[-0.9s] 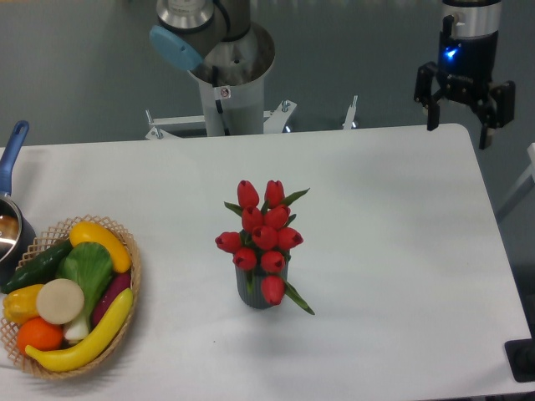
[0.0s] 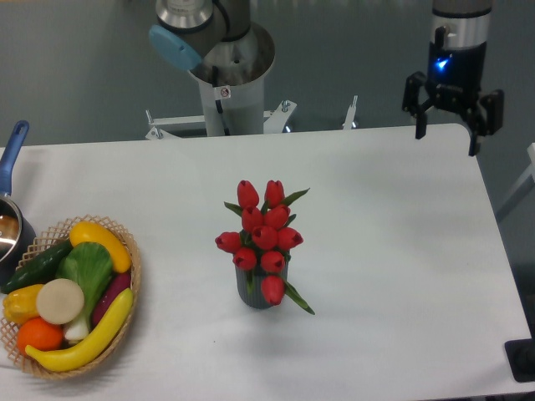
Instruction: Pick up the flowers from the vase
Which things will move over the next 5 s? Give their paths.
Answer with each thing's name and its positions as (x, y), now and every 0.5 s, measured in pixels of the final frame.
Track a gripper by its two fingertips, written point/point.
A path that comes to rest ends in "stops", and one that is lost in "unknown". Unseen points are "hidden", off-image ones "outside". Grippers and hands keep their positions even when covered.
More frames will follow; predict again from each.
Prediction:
gripper: (472, 151)/(422, 136) (443, 174)/(394, 158) (396, 208)/(348, 186) (339, 235)/(295, 206) (295, 241)/(256, 207) (286, 248)/(249, 213) (291, 255)/(254, 220) (296, 255)/(258, 221) (285, 262)/(249, 226) (278, 263)/(253, 238) (276, 261)/(256, 242)

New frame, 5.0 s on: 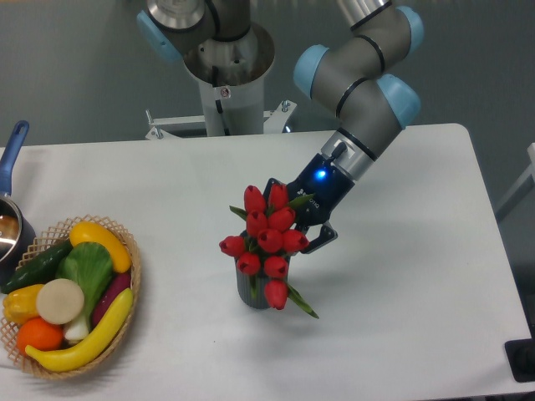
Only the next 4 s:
red tulip bouquet: (268, 246) (274, 235) (282, 216) (308, 189) (368, 160) (438, 155) (475, 160) (482, 160) (483, 160)
gripper: (276, 261)/(256, 242) (279, 253)/(259, 236) (279, 233)/(257, 216) (300, 215)/(272, 197) (339, 189)/(308, 171) (440, 183)/(407, 170) (475, 186)/(442, 175) stops

